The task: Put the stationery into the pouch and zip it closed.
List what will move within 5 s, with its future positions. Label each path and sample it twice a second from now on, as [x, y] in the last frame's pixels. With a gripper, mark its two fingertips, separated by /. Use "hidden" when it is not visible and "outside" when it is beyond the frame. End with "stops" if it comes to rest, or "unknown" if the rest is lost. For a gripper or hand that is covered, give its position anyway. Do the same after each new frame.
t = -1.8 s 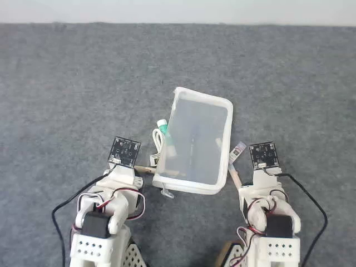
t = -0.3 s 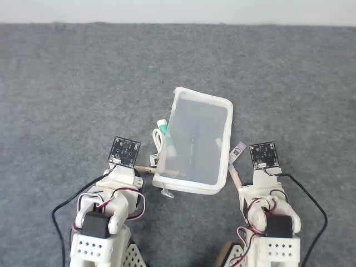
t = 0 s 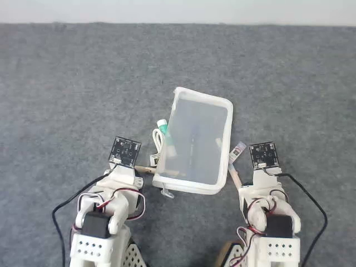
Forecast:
translucent mesh zipper pouch: [194, 141] [194, 141] [194, 141] [195, 141] [201, 137] [207, 129] [207, 129] [209, 127] [209, 127] [213, 119] [216, 115]
coiled white cable with black strap: [159, 155] [159, 155] [159, 155] [159, 155] [159, 154] [160, 149] [160, 149] [159, 149] [159, 149] [162, 147] [163, 145]
left gripper: [133, 174]/[128, 172] [132, 165]/[126, 164] [146, 180]/[132, 158] [160, 189]/[140, 152] [174, 173]/[156, 146] [176, 164]/[164, 142] [176, 166]/[164, 149] [180, 158]/[169, 148] [175, 166]/[162, 148] [182, 155]/[170, 145] [173, 146]/[158, 140]

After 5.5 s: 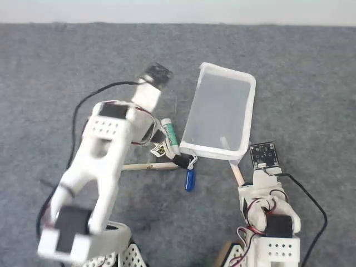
coiled white cable with black strap: [164, 144] [164, 144] [164, 145] [164, 145] [164, 145] [164, 141] [165, 138] [164, 151] [160, 172] stops
green and white glue stick: [171, 137] [172, 136] [172, 135] [173, 135] hidden hidden hidden hidden hidden [175, 131] [175, 131]
left gripper: [164, 137]/[146, 135] [163, 144]/[149, 137] [161, 151]/[152, 140] [164, 161]/[158, 144] [173, 177]/[166, 149] [177, 163]/[172, 146] [185, 147]/[181, 138] [204, 144]/[189, 132] [207, 148]/[178, 130] [177, 129]/[139, 118] [155, 127]/[113, 122]
right gripper: [251, 181]/[258, 180] [251, 181]/[258, 180] [251, 181]/[258, 180] [251, 181]/[258, 180] [251, 181]/[258, 180] [251, 181]/[258, 180] [251, 181]/[258, 180] [251, 181]/[258, 180] [251, 181]/[258, 180] [252, 181]/[259, 180] [251, 167]/[261, 166]

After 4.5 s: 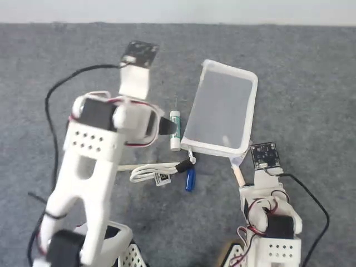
coiled white cable with black strap: [159, 172] [159, 172] [159, 172] [159, 172] [159, 172] [161, 172] [172, 188] [172, 185] [179, 192] [191, 194] [208, 182]
left gripper: [177, 129]/[139, 118] [155, 127]/[113, 122] [151, 123]/[110, 126] [148, 121]/[109, 126] [145, 119]/[108, 127] [144, 119]/[107, 127] [144, 119]/[107, 127] [144, 120]/[107, 127] [144, 120]/[107, 127] [144, 120]/[107, 127] [152, 124]/[115, 127]
right gripper: [252, 181]/[259, 180] [251, 167]/[261, 166] [217, 161]/[236, 160] [199, 162]/[219, 160] [181, 162]/[201, 161] [179, 163]/[198, 162] [183, 166]/[195, 165] [186, 167]/[197, 166] [188, 169]/[199, 168] [195, 166]/[204, 163] [204, 150]/[212, 147]

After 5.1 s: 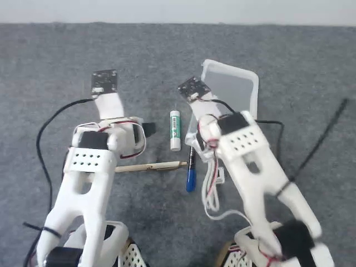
translucent mesh zipper pouch: [225, 107] [228, 101] [232, 100] [231, 101] [229, 98] [228, 91] [221, 93] [213, 97] [200, 105] stops
coiled white cable with black strap: [211, 180] [215, 166] [214, 163] [212, 164] [213, 169] [217, 179] [216, 181] hidden [171, 167] stops
left gripper: [156, 126]/[118, 127] [178, 140]/[140, 130] [197, 131]/[162, 121] [201, 132]/[167, 118] [200, 128]/[170, 115] [193, 119]/[170, 111] [182, 117]/[172, 113] [172, 117]/[164, 115] [149, 113]/[138, 114] [127, 101]/[99, 113] [121, 102]/[96, 115]
right gripper: [205, 146]/[212, 143] [206, 133]/[214, 129] [207, 132]/[215, 128] [204, 137]/[212, 132] [203, 141]/[211, 136] [203, 144]/[211, 139] [199, 143]/[206, 138] [196, 147]/[204, 141] [194, 155]/[206, 142] [173, 155]/[188, 140] [154, 154]/[169, 141]

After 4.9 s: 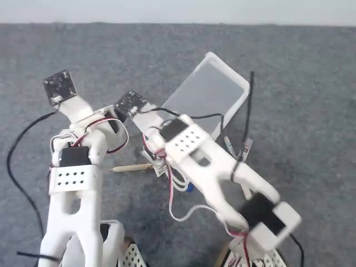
translucent mesh zipper pouch: [200, 105] [201, 104] [202, 103] [204, 105] [207, 107] [213, 107] [219, 104] [223, 104] [224, 105] [223, 103] [223, 102]
coiled white cable with black strap: [171, 167] [171, 167] [171, 166] [179, 169] [189, 170] [200, 168] [206, 162] hidden hidden hidden hidden
left gripper: [123, 103]/[97, 114] [112, 99]/[89, 118] [107, 98]/[86, 119] [107, 97]/[85, 119] [107, 97]/[85, 119] [122, 99]/[95, 116] [155, 106]/[119, 111] [180, 117]/[141, 114] [188, 122]/[151, 115] [189, 120]/[154, 111] [189, 120]/[155, 110]
right gripper: [155, 154]/[170, 141] [151, 153]/[165, 142] [152, 151]/[162, 143] [157, 154]/[166, 146] [168, 152]/[176, 145] [180, 146]/[187, 140] [187, 138]/[195, 133] [189, 134]/[196, 129] [189, 133]/[197, 128] [190, 133]/[197, 128] [192, 132]/[199, 128]

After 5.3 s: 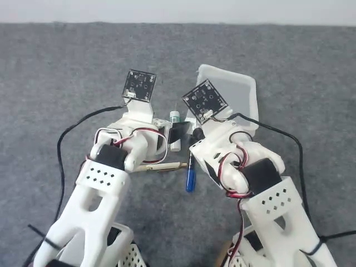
translucent mesh zipper pouch: [223, 102] [220, 101] [209, 102] [188, 97] [177, 93] [175, 92] [170, 91] [178, 98] [180, 105] [177, 105] [173, 106]
coiled white cable with black strap: hidden hidden hidden hidden hidden hidden [223, 144] [224, 145] hidden hidden [212, 169]
left gripper: [190, 122]/[155, 112] [186, 121]/[156, 112] [170, 113]/[154, 109] [147, 109]/[141, 106] [137, 108]/[131, 105] [136, 107]/[130, 104] [133, 106]/[122, 105] [148, 109]/[129, 109] [157, 114]/[141, 111] [151, 114]/[138, 111] [145, 114]/[135, 110]
right gripper: [194, 131]/[201, 127] [194, 130]/[201, 126] [192, 131]/[199, 127] [195, 127]/[202, 123] [199, 124]/[205, 120] [200, 123]/[206, 120] [204, 121]/[210, 117] [203, 127]/[210, 123] [201, 139]/[210, 134] [206, 142]/[217, 137] [212, 144]/[224, 139]

